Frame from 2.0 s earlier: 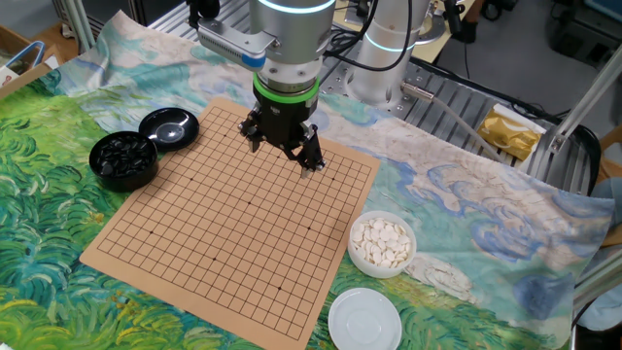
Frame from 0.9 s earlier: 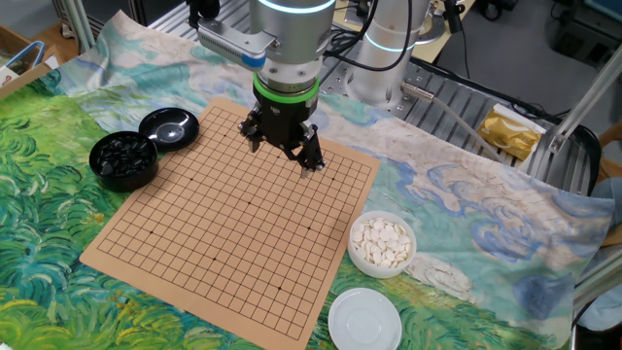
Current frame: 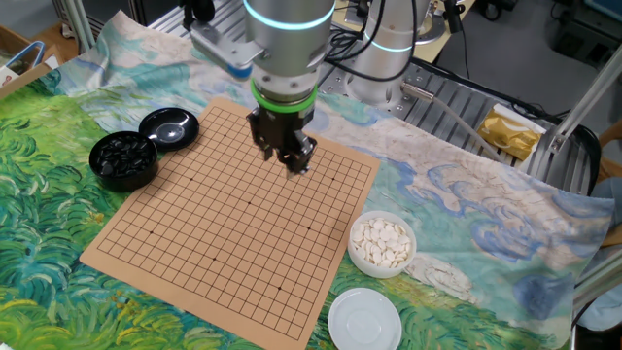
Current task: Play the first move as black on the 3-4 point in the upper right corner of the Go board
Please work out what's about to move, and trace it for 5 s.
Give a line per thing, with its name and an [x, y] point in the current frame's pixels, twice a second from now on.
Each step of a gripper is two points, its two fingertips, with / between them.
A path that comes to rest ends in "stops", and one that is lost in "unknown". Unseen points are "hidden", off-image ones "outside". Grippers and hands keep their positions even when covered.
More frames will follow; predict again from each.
gripper: [293, 176]/[268, 157] [281, 168]/[280, 166] [280, 167]/[280, 167] [268, 167]/[268, 167] [250, 163]/[250, 163] [226, 158]/[226, 158] [204, 152]/[204, 152] [174, 146]/[174, 146] [168, 142]/[168, 142] stops

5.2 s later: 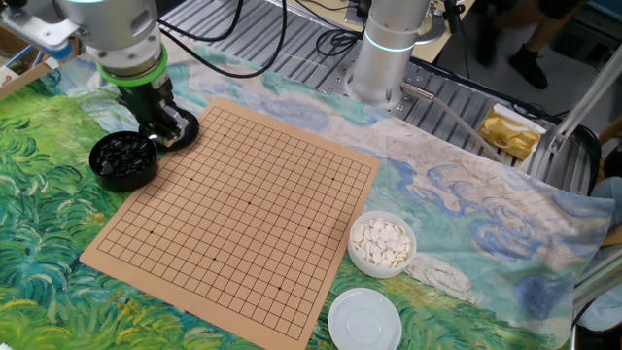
gripper: [168, 143]/[168, 143] [169, 142]/[169, 142] [160, 146]/[160, 146] [116, 151]/[116, 151] [96, 145]/[96, 145] [89, 135]/[89, 135] [106, 137]/[106, 137] [103, 137]/[103, 137] [123, 127]/[123, 127] stops

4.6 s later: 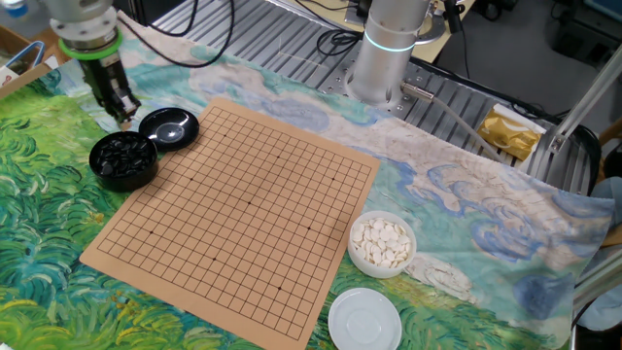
gripper: [129, 127]/[129, 127] [126, 129]/[126, 129] [129, 139]/[123, 133] [133, 143]/[127, 137] [132, 146]/[129, 143] [133, 149]/[130, 146] [135, 153]/[130, 148] [137, 153]/[131, 149] [137, 155]/[132, 151] stops

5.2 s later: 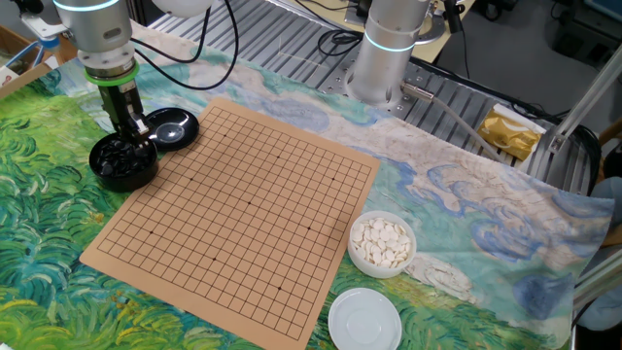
gripper: [140, 154]/[138, 152] [138, 149]/[137, 149] [135, 144]/[134, 143] [135, 143]/[134, 143] [138, 146]/[137, 145] [137, 156]/[136, 155] [135, 169]/[134, 167] [133, 175]/[132, 174] [127, 173]/[127, 172] stops

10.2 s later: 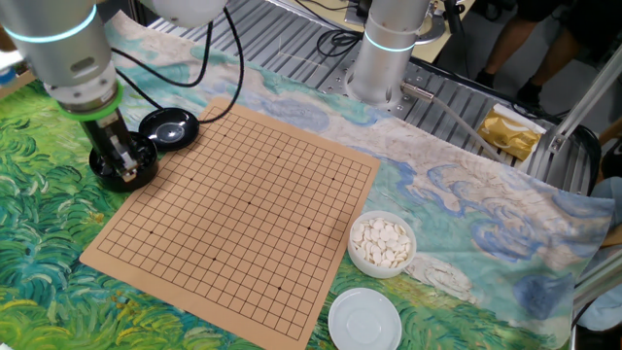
black Go stone: hidden hidden [136, 201] [136, 208] [132, 215] [130, 219] [131, 220] [131, 223] stops
gripper: [130, 181]/[129, 180] [139, 196]/[138, 195] [139, 205]/[138, 204] [135, 214]/[134, 213] [131, 219]/[130, 218] [131, 221]/[130, 220] [131, 222]/[130, 220] [132, 223]/[131, 222] stops

